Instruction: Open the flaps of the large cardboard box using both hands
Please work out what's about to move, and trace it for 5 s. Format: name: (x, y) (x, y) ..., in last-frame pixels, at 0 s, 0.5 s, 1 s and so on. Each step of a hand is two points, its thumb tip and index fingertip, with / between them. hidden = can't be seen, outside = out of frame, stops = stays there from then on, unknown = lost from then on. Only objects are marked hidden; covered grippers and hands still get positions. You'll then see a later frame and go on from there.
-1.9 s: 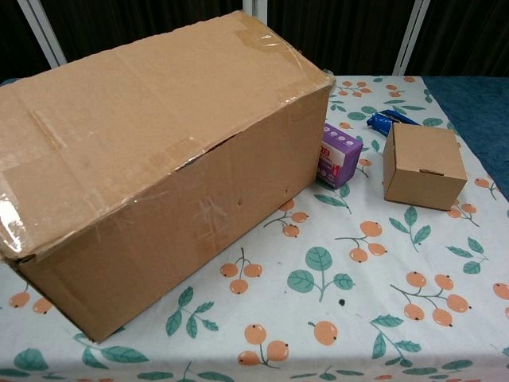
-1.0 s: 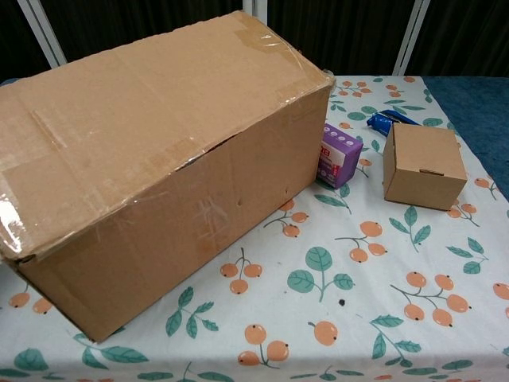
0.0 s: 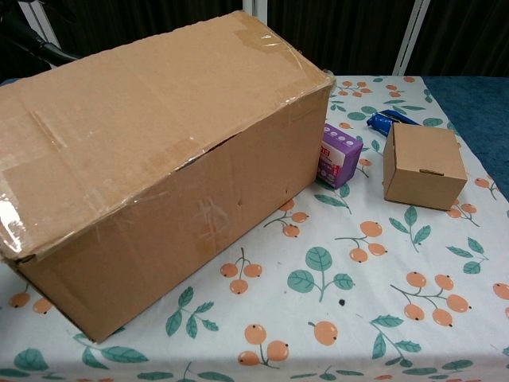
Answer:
large cardboard box: (163, 174) (160, 160) (160, 152) (163, 151) (192, 186) (175, 187) (169, 185) (169, 185) (169, 185) (168, 182) (164, 171)
left robot hand: (86, 63)/(103, 20) outside outside outside (165, 56)/(180, 5) (59, 33)/(71, 1) outside outside outside outside outside
right robot hand: outside outside outside outside outside outside outside (282, 27)/(227, 0) (212, 117)/(125, 36) (177, 102)/(101, 32) (102, 25)/(40, 0)

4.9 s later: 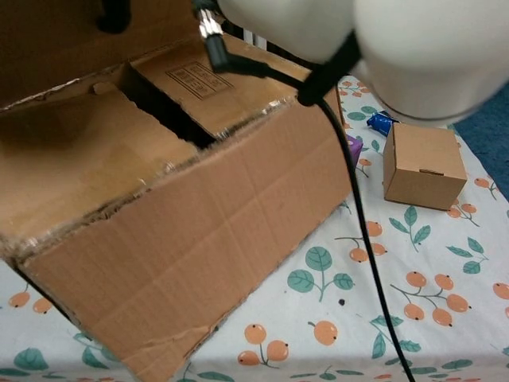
large cardboard box: (164, 171) (164, 171) (167, 185) (167, 185) (167, 185) (167, 185) (167, 185) (167, 182) stops
right robot hand: (102, 25)/(40, 0) outside outside (177, 28)/(135, 20) (187, 37)/(149, 51) (194, 77)/(144, 98) (199, 112)/(144, 129) (207, 63)/(146, 77) (212, 33)/(148, 46) outside outside

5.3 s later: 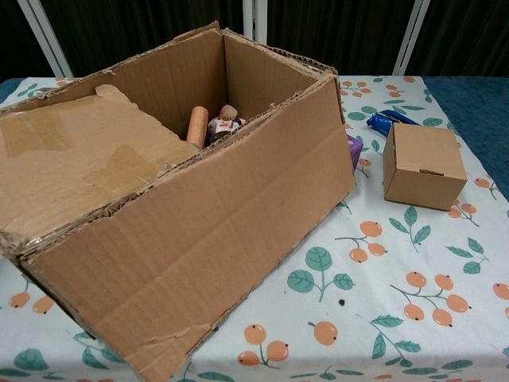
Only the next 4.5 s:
left robot hand: outside outside (124, 10)/(160, 59) (150, 49)/(175, 106) (154, 81)/(164, 117) (147, 72)/(151, 104) outside outside outside outside

